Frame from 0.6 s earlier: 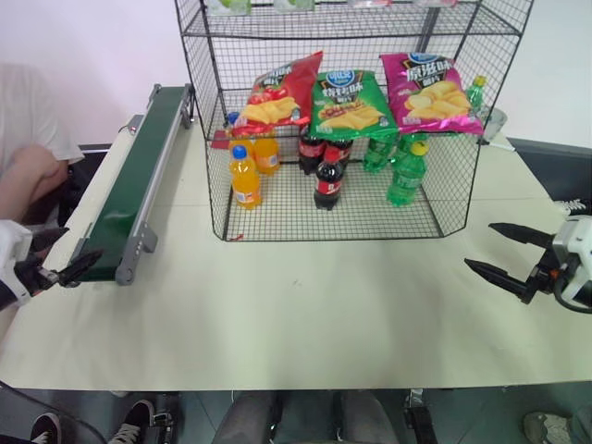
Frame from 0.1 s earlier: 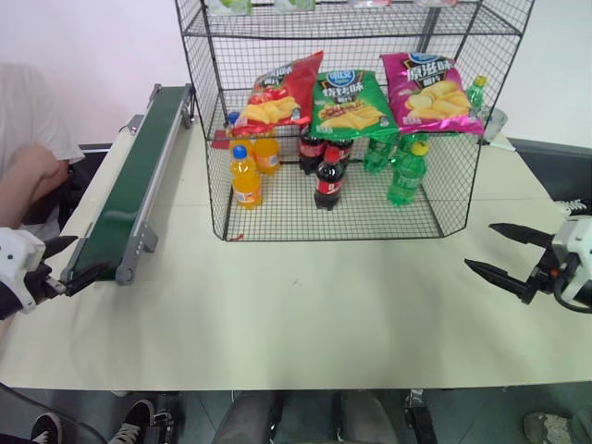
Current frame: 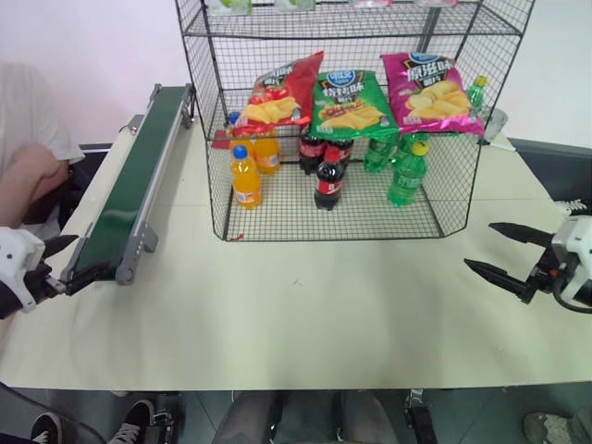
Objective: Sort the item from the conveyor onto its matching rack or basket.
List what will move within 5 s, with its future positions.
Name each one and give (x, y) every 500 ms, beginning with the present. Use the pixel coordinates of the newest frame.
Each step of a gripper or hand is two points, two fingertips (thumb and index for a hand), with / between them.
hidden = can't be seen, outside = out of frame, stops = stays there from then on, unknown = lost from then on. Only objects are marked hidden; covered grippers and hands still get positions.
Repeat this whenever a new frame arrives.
red chip bag: (280, 94) (280, 94) (280, 94) (236, 80) (46, 28) (108, 68) (157, 105) (147, 125) (134, 151) (121, 180) (104, 214)
left gripper: (79, 237)/(109, 265) (83, 239)/(113, 265) (86, 240)/(117, 266) (90, 243)/(121, 269) (90, 246)/(127, 270) (71, 251)/(103, 279) (49, 256)/(78, 288) (26, 263)/(59, 291) (48, 262)/(79, 289) (56, 267)/(85, 295) (55, 268)/(85, 295)
right gripper: (488, 224)/(463, 260) (487, 222)/(462, 257) (486, 220)/(461, 254) (480, 218)/(455, 252) (437, 219)/(414, 256) (380, 238)/(369, 281) (334, 252)/(330, 299) (329, 246)/(324, 293) (330, 244)/(325, 290) stops
human hand: (44, 150)/(58, 167) (121, 132)/(137, 162) (197, 114)/(215, 156) (199, 88)/(215, 119) (3, 42)/(11, 54) (87, 75)/(96, 86) (134, 106)/(145, 116) (50, 124)/(67, 137) (38, 134)/(67, 136) stops

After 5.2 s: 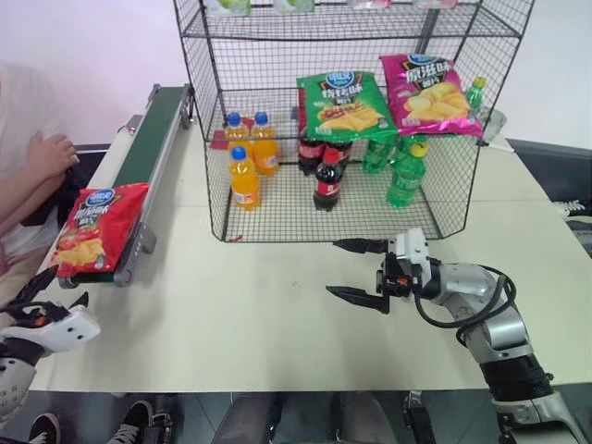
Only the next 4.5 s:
red chip bag: (97, 229) (87, 252) (83, 229) (91, 202) (158, 161) (215, 121) (234, 106) (243, 100) (244, 99) (248, 103)
left gripper: (58, 265)/(88, 291) (69, 256)/(83, 280) (68, 237)/(77, 257) (76, 207)/(81, 223) (138, 160)/(142, 173) (191, 116)/(195, 127) (225, 106)/(228, 115) (247, 103)/(250, 110) (246, 91)/(255, 108) (247, 83)/(264, 116)
right gripper: (332, 242)/(326, 287) (338, 240)/(329, 283) (356, 225)/(344, 266) (390, 204)/(373, 242) (408, 192)/(383, 227) (420, 182)/(388, 215) (415, 179)/(383, 213) (415, 177)/(382, 210) (420, 170)/(386, 203) (424, 163)/(388, 197)

